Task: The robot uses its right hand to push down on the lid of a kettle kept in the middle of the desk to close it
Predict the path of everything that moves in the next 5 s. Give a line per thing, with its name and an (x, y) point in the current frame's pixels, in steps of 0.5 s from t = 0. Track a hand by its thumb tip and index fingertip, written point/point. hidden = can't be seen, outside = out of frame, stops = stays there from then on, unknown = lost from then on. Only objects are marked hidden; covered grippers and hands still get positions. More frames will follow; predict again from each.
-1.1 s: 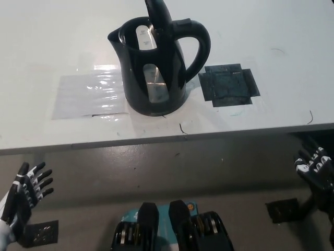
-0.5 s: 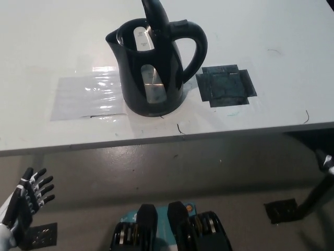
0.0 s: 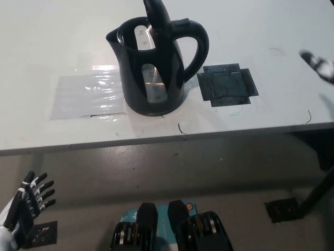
black kettle lid: (157, 12) (159, 11) (159, 11) (148, 22) (143, 24) (140, 24) (141, 31) (146, 32) (145, 31) stops
left robot hand: (32, 173)/(46, 175) (34, 177)/(49, 180) (41, 184)/(55, 187) (49, 187)/(61, 191) (64, 190)/(71, 198) (71, 183)/(77, 192) (71, 178)/(77, 187) (69, 180)/(75, 189) (68, 184)/(74, 193) (68, 187)/(74, 196) (66, 186)/(72, 195)
right robot hand: (301, 52)/(333, 34) (256, 9)/(282, 6) (179, 0)/(213, 0) (148, 4)/(175, 0) (139, 1)/(158, 0) (113, 2)/(137, 0) (94, 17)/(123, 0) (80, 40)/(110, 0) (97, 28)/(133, 0) (151, 0)/(203, 0) (245, 17)/(290, 15)

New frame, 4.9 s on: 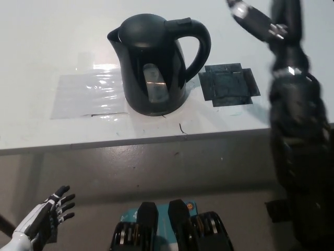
left robot hand: (68, 187)/(74, 196) (56, 185)/(63, 193) (53, 185)/(61, 194) (49, 183)/(61, 193) (51, 182)/(63, 191) (56, 180)/(63, 188) (56, 178)/(63, 187) (56, 176)/(63, 184) (56, 171)/(63, 180) (55, 170)/(62, 178) (53, 169)/(61, 178)
right robot hand: (225, 0)/(279, 0) (321, 87)/(333, 73) (299, 145)/(333, 130) (290, 166)/(330, 145) (299, 159)/(332, 143) (298, 162)/(330, 146) (297, 164)/(329, 149) (300, 153)/(330, 140) (306, 138)/(333, 128) (304, 160)/(331, 147) (296, 167)/(321, 147)

